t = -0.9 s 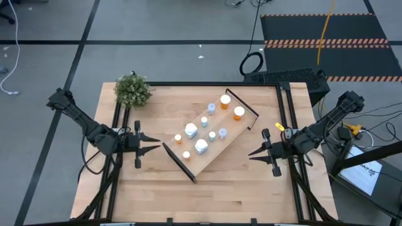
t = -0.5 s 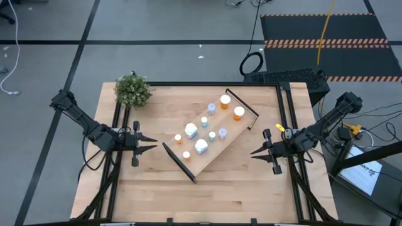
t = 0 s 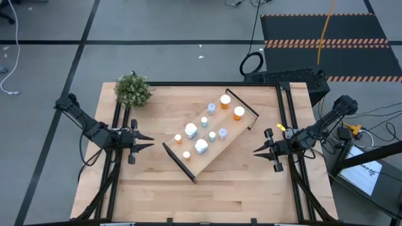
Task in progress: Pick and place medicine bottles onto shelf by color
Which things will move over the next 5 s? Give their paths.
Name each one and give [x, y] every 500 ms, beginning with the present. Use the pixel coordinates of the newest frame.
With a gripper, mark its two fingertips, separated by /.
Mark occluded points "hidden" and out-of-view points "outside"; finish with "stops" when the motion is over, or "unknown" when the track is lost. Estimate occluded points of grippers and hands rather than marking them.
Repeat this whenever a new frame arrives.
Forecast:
robot's left gripper: [155, 140]/[155, 145] [154, 140]/[154, 144] [151, 138]/[151, 142] [151, 137]/[150, 141] [151, 137]/[150, 141] [151, 137]/[150, 141] [151, 138]/[151, 142] [150, 142]/[150, 144] [151, 149]/[151, 149] [154, 142]/[154, 142] [156, 138]/[156, 139]
robot's right gripper: [254, 155]/[253, 153] [258, 156]/[258, 155] [257, 149]/[257, 149] [255, 149]/[255, 149] [254, 144]/[254, 144] [253, 141]/[253, 141] [251, 135]/[251, 135] stops

